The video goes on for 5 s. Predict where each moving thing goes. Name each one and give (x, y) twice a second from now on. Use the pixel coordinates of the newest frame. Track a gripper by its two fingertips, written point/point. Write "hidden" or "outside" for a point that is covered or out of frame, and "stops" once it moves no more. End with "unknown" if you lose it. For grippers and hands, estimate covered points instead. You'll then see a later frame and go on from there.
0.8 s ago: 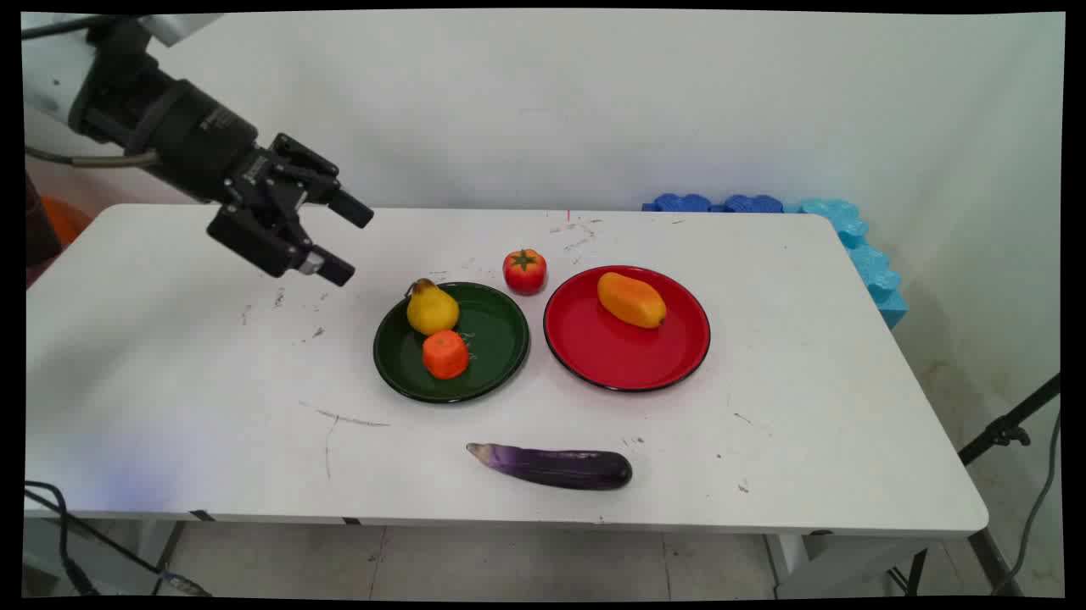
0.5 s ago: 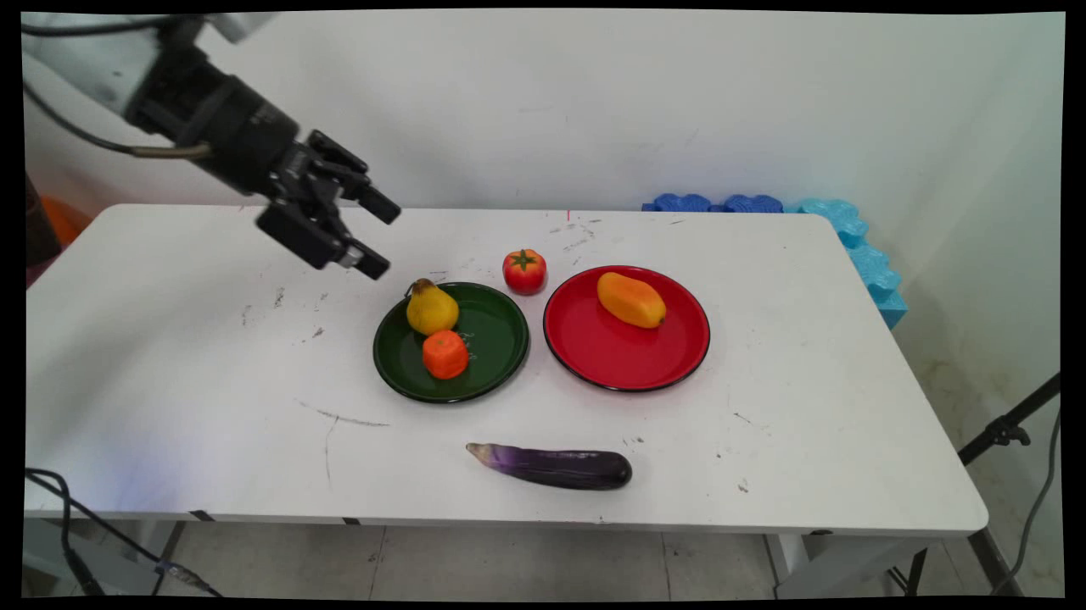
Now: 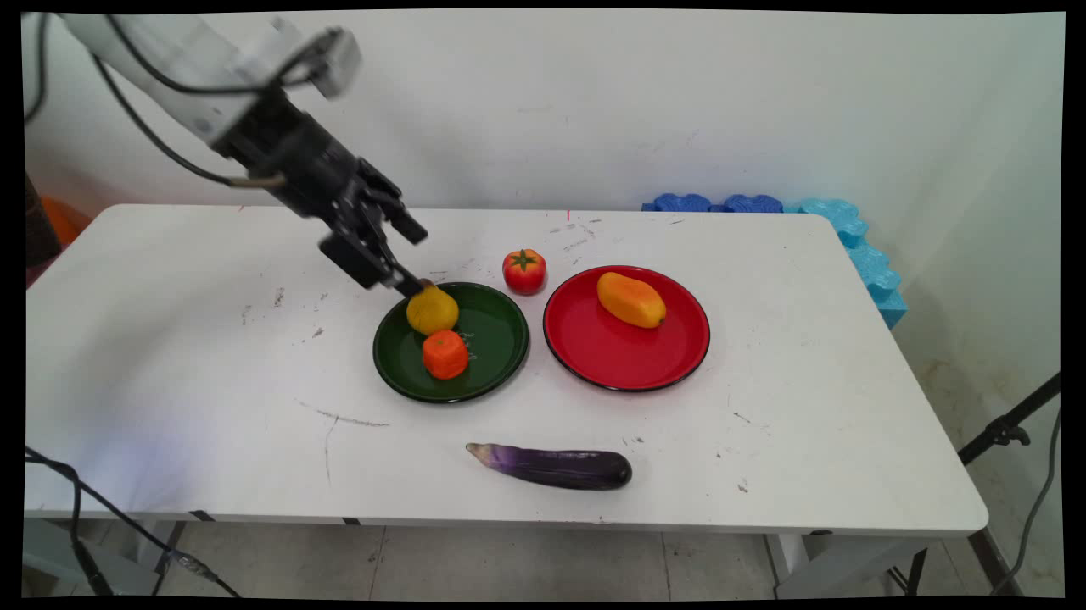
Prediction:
small orange fruit: (445, 354) (445, 354) (445, 354) (445, 354) (445, 354) (447, 355) (449, 346) (475, 316) (506, 337) (534, 370) (546, 395)
black robot gripper: (417, 290)/(423, 237) (427, 337)/(434, 283) (432, 350)/(444, 294) (437, 360)/(455, 303) (437, 369)/(463, 313) (443, 370)/(464, 333) (447, 358)/(465, 326) (478, 327)/(487, 293) (512, 348)/(518, 314) (542, 382)/(545, 348) (555, 407)/(553, 371)

